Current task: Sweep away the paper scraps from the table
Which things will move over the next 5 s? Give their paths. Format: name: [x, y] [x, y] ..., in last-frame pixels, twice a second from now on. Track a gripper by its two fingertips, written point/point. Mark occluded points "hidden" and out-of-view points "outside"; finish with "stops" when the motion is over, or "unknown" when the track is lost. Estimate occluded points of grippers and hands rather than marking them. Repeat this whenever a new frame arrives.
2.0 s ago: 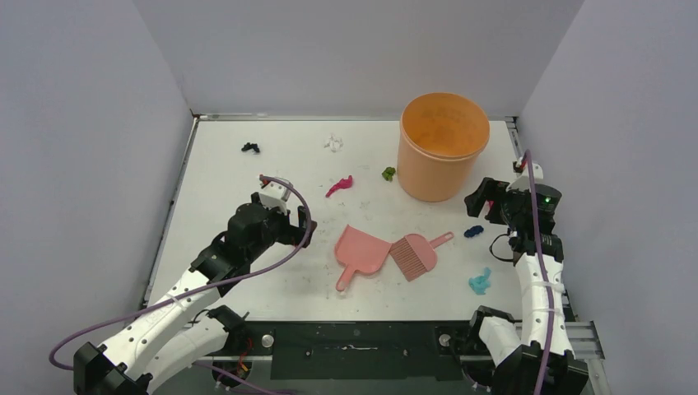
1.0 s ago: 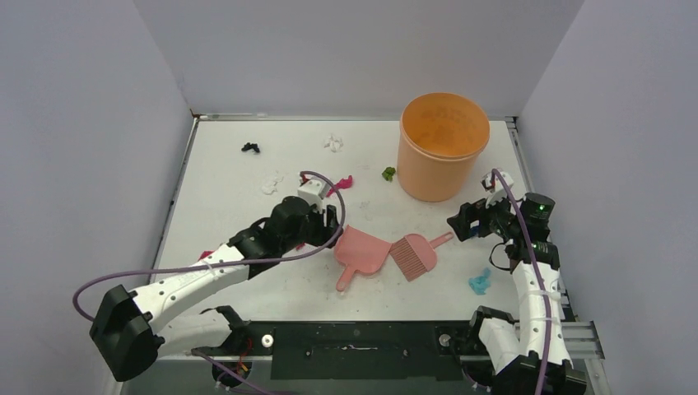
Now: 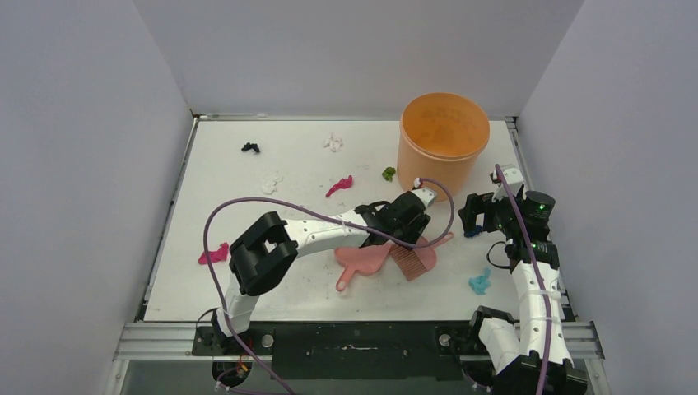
pink hand brush: [417, 254] [417, 254] [416, 255] [413, 256] [419, 256] [437, 260] stops
robot's left gripper: [404, 232]/[415, 240] [398, 242]/[410, 252] [401, 245]/[408, 252] [402, 248]/[403, 248] [405, 246]/[406, 246] [409, 255]/[422, 255] [388, 251]/[404, 255] [365, 249]/[382, 253] [410, 229]/[427, 237] [445, 225]/[462, 231] [436, 233]/[450, 238]
robot's right gripper: [460, 211]/[491, 203] [460, 211]/[491, 203] [460, 211]/[490, 204] [458, 213]/[489, 206] [458, 206]/[486, 204] [455, 209]/[483, 209] [441, 222]/[466, 219] [439, 224]/[459, 220] [469, 202]/[498, 198] [506, 215]/[540, 217] [507, 223]/[539, 224]

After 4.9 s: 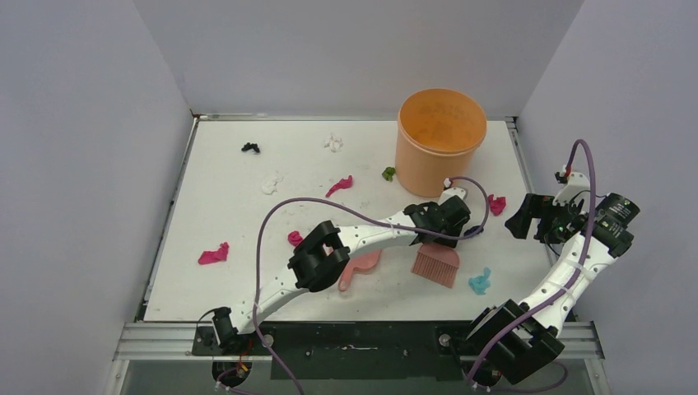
robot's left gripper: [437, 233]/[452, 239] [402, 228]/[415, 230] [437, 234]/[444, 237] [441, 231]/[458, 235] [439, 226]/[456, 233] [409, 224]/[425, 228] [373, 226]/[391, 228] [332, 202]/[353, 204] [307, 203]/[331, 209] [304, 209]/[325, 211] [298, 207]/[317, 206]
robot's right gripper: [507, 223]/[539, 224] [507, 225]/[543, 220] [504, 226]/[535, 222] [503, 225]/[536, 220] [506, 217]/[539, 212] [505, 214]/[538, 209] [490, 225]/[524, 208] [476, 226]/[501, 207] [410, 251]/[421, 228] [403, 247]/[412, 230] [403, 246]/[410, 235]

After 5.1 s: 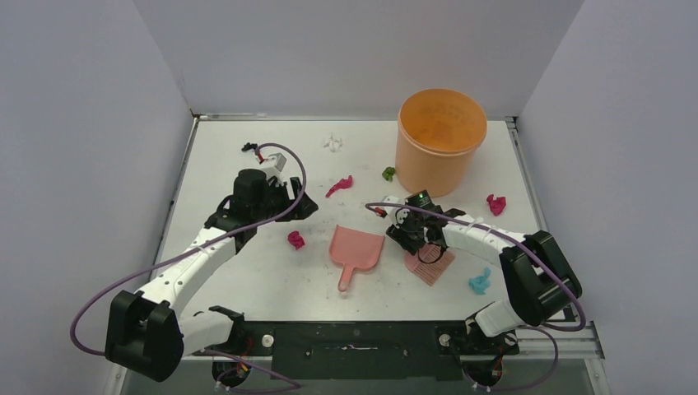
pink hand brush: [425, 259] [427, 258] [425, 258] [421, 262] [418, 264] [415, 267] [410, 273] [401, 279] [395, 279] [394, 274] [389, 269]
robot's left gripper: [298, 207]/[316, 206] [300, 207]/[318, 206] [319, 206]/[332, 203] [368, 223]/[379, 225] [383, 240]/[391, 239] [391, 239]/[393, 239] [387, 242]/[388, 242] [375, 262]/[376, 264] [372, 261]/[373, 263] [371, 260]/[371, 263] [353, 258]/[358, 272]
robot's right gripper: [404, 246]/[410, 235] [405, 245]/[410, 237] [409, 240]/[412, 235] [398, 246]/[401, 240] [397, 250]/[399, 243] [397, 251]/[399, 244] [404, 248]/[408, 224] [407, 274]/[405, 246] [404, 275]/[401, 260] [398, 274]/[397, 267] [392, 262]/[390, 257]

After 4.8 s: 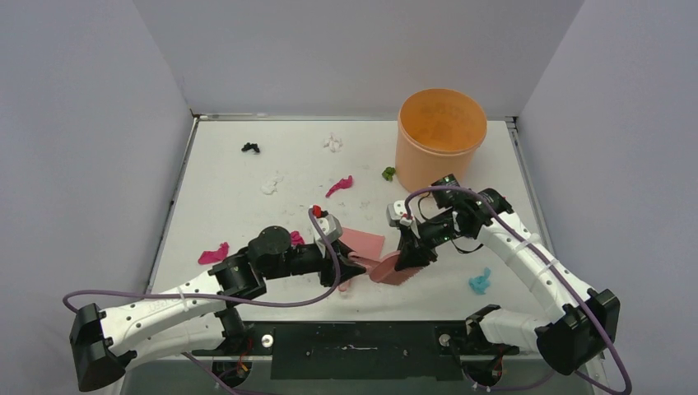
pink hand brush: [390, 268] [388, 269] [387, 270] [387, 270] [385, 271] [305, 252] [232, 235] [211, 227] [217, 224] [227, 220] [235, 217]
robot's left gripper: [362, 258]/[366, 267] [350, 259]/[356, 277] [360, 261]/[363, 271] [364, 267]/[365, 270] [365, 268]/[366, 271] [308, 253]/[310, 255] [213, 249]/[216, 248] [199, 242]/[202, 241] [201, 240]/[205, 239] [217, 236]/[220, 236] [227, 232]/[230, 232]
robot's right gripper: [394, 267]/[393, 262] [390, 270]/[389, 265] [390, 270]/[388, 265] [390, 270]/[388, 265] [390, 272]/[388, 265] [384, 265]/[390, 237] [352, 265]/[361, 236] [328, 283]/[328, 250] [369, 258]/[372, 226] [393, 241]/[403, 209] [384, 276]/[386, 243]

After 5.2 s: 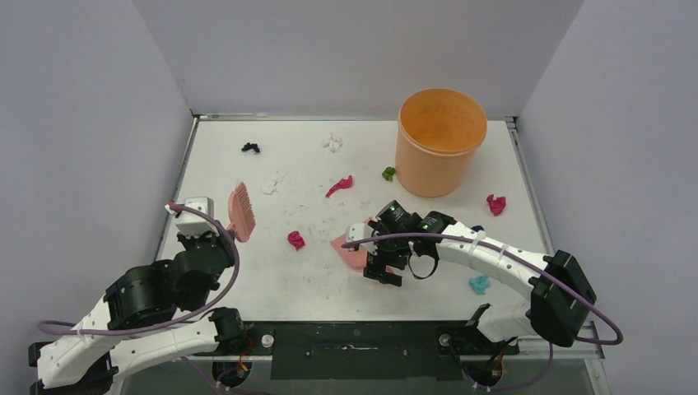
pink hand brush: [239, 215] [246, 215] [258, 216] [263, 217] [284, 217] [323, 216] [425, 210] [481, 199] [490, 205] [440, 227] [453, 251]
pink dustpan: [361, 249] [359, 243] [359, 241] [359, 241] [389, 224] [441, 207] [558, 215] [550, 214] [535, 214] stops
dark blue paper scrap: [473, 231] [473, 231] hidden [473, 231] hidden hidden [473, 231] [473, 231] [473, 231] [434, 247] hidden
robot's left gripper: [231, 230]/[234, 230] [238, 229]/[241, 229] [250, 229]/[253, 229] [254, 231]/[258, 231] [263, 230]/[266, 230] [308, 221]/[311, 222] [411, 211]/[413, 211] [477, 198]/[479, 198] [480, 206]/[482, 205] [425, 228]/[427, 227] [422, 241]/[424, 241]
robot's right gripper: [381, 282]/[383, 250] [391, 272]/[397, 243] [396, 266]/[401, 244] [393, 264]/[398, 251] [396, 258]/[399, 249] [472, 233]/[478, 225] [573, 251]/[583, 249] [566, 254]/[576, 251] [552, 257]/[561, 253] stops

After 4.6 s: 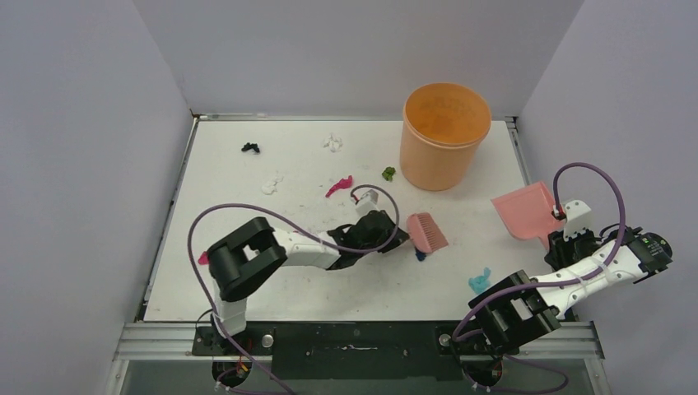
pink hand brush: [423, 234] [464, 257] [468, 274] [407, 274] [352, 252] [319, 238] [336, 235] [379, 230] [407, 233] [388, 244] [364, 256]
pink dustpan: [529, 214] [531, 215] [528, 215] [507, 217] [479, 215] [458, 225] [443, 250] [432, 262] [426, 254] [426, 262] [425, 274]
crumpled magenta paper scrap: hidden hidden [400, 238] [400, 238] [400, 238] [400, 238] [400, 238] [405, 240] [427, 246] [430, 255] [427, 263]
dark blue paper scrap: [420, 253] hidden hidden hidden [389, 255] [389, 255] [389, 255] [391, 256] [393, 257] [395, 258] [399, 259]
light blue paper scrap: [480, 282] [479, 282] [479, 282] hidden [382, 275] stops
robot's left gripper: [406, 237]/[408, 236] [445, 245]/[447, 245] [460, 278]/[462, 278] [387, 274]/[390, 274] [343, 253]/[346, 254] [307, 237]/[310, 238] [332, 228]/[335, 229] [380, 226]/[383, 227] [401, 229]/[404, 230] [352, 225]/[355, 226] [360, 250]/[362, 251]
robot's right gripper: [548, 256]/[557, 252] [547, 256]/[558, 252] [544, 257]/[554, 254] [533, 259]/[542, 254] [510, 243]/[518, 237] [490, 244]/[495, 236] [485, 275]/[486, 266] [471, 274]/[472, 265] [465, 268]/[467, 260] [468, 273]/[469, 264] [466, 281]/[466, 271]

